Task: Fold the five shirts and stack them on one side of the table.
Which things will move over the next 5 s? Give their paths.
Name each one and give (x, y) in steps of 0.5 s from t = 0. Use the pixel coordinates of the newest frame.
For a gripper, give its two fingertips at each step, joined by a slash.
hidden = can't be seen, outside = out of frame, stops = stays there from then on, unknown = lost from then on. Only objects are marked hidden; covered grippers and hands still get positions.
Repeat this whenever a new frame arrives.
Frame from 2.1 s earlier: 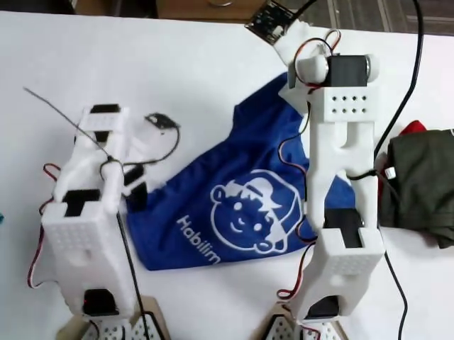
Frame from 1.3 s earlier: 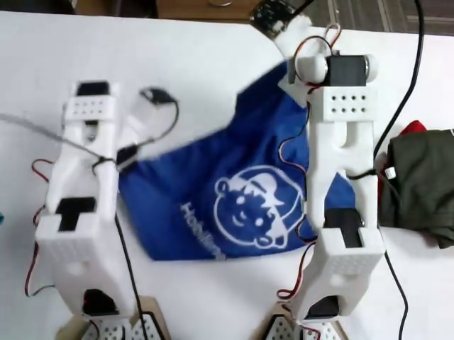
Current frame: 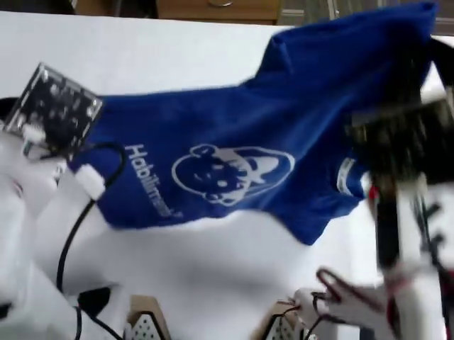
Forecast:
blue printed T-shirt: (245, 135) (234, 166) (220, 190) (214, 180) (210, 159) (208, 151) (208, 146) (209, 161) (210, 181) (210, 189) (210, 191)
left gripper: (41, 107)/(34, 102) (23, 137)/(18, 131) (54, 138)/(48, 132) (85, 112)/(86, 111) (96, 84)/(99, 86) (94, 75)/(98, 76) (93, 69)/(97, 70) (96, 103)/(100, 105) (100, 147)/(104, 149) (103, 173)/(108, 176) (109, 196)/(115, 200)
right gripper: (411, 48)/(420, 42) (396, 110)/(405, 103) (353, 110)/(362, 106) (322, 99)/(328, 96) (307, 72)/(312, 69) (307, 62)/(312, 58) (308, 59)/(313, 55) (310, 86)/(315, 82) (312, 119)/(317, 116) (309, 155)/(314, 151) (303, 190)/(309, 185)

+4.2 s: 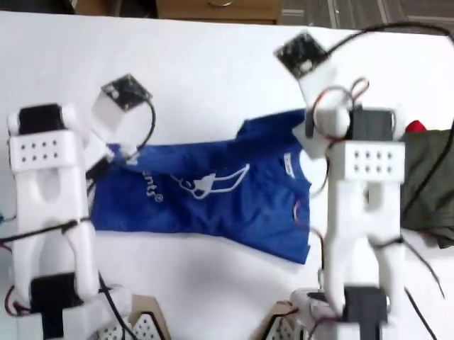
blue printed T-shirt: (210, 187) (210, 190) (209, 193) (209, 195) (208, 195) (207, 195) stops
left gripper: (100, 159)/(104, 162) (106, 182)/(111, 186) (111, 205)/(117, 209) (115, 218)/(123, 224) (110, 195)/(122, 204) (105, 172)/(121, 185) (95, 155)/(103, 160) (89, 148)/(99, 152) (89, 183)/(110, 211) (90, 213)/(106, 232) (89, 217)/(95, 222)
right gripper: (312, 134)/(317, 130) (306, 169)/(312, 165) (300, 204)/(307, 199) (296, 229)/(304, 223) (294, 214)/(308, 203) (292, 198)/(312, 183) (291, 182)/(306, 169) (291, 179)/(300, 172) stops

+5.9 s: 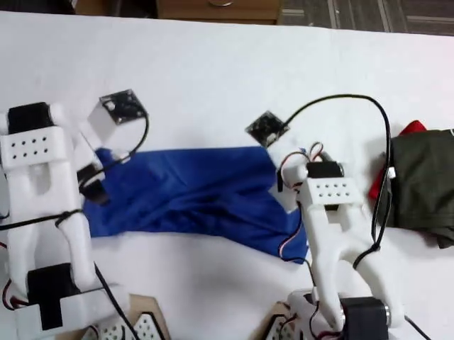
left gripper: (83, 183)/(105, 204) (111, 179)/(132, 193) (127, 182)/(144, 194) (139, 188)/(153, 198) (144, 190)/(156, 199) stops
right gripper: (283, 189)/(294, 180) (272, 225)/(276, 211) (264, 229)/(266, 215) (256, 225)/(259, 213) (255, 213)/(259, 202) (259, 195)/(263, 185) (262, 200)/(266, 185) (250, 221)/(253, 195) (236, 199)/(245, 175) (226, 204)/(234, 181) (223, 213)/(229, 192)

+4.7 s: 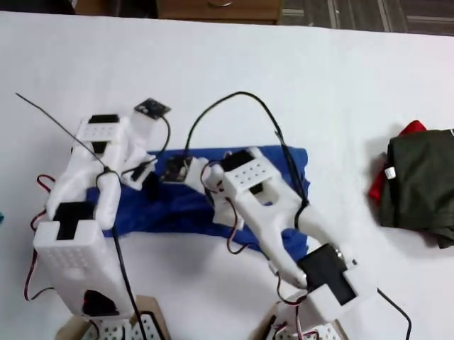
right gripper: (223, 210)/(230, 186) (223, 212)/(227, 199) (224, 210)/(226, 204) (229, 210)/(232, 202) (228, 213)/(233, 200) (226, 217)/(232, 199) (227, 207)/(236, 185) (227, 192)/(237, 170) (222, 194)/(231, 172) (230, 230)/(234, 205) (241, 252)/(242, 229)

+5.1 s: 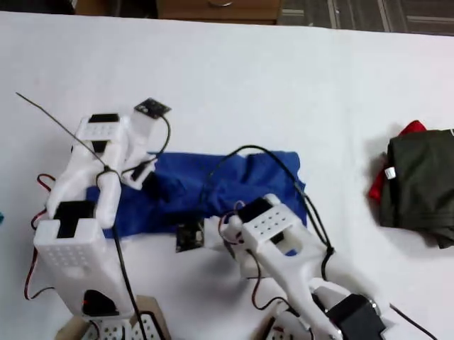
blue printed T-shirt: (201, 198) (201, 197) (200, 195) (194, 186) (199, 194) (201, 196) (201, 196) (200, 195) (193, 184) (191, 181) (190, 177)
right gripper: (243, 255)/(244, 232) (246, 233)/(248, 219) (249, 212)/(250, 206) (250, 174)/(251, 169) (249, 169)/(253, 150) (244, 227)/(247, 200) (245, 236)/(247, 222) (251, 216)/(253, 210) (253, 175)/(255, 170) (248, 159)/(250, 154) (244, 140)/(248, 133)

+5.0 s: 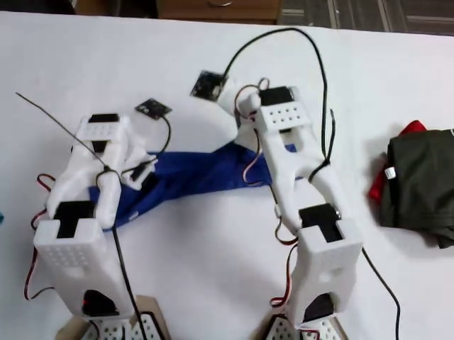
right gripper: (244, 140)/(248, 133) (242, 166)/(247, 150) (241, 189)/(247, 164) (246, 197)/(250, 172) (250, 205)/(254, 180) (253, 211)/(256, 188) (253, 200)/(255, 189) (254, 170)/(256, 163) (254, 157)/(256, 152) (255, 162)/(257, 155) (252, 160)/(257, 144)

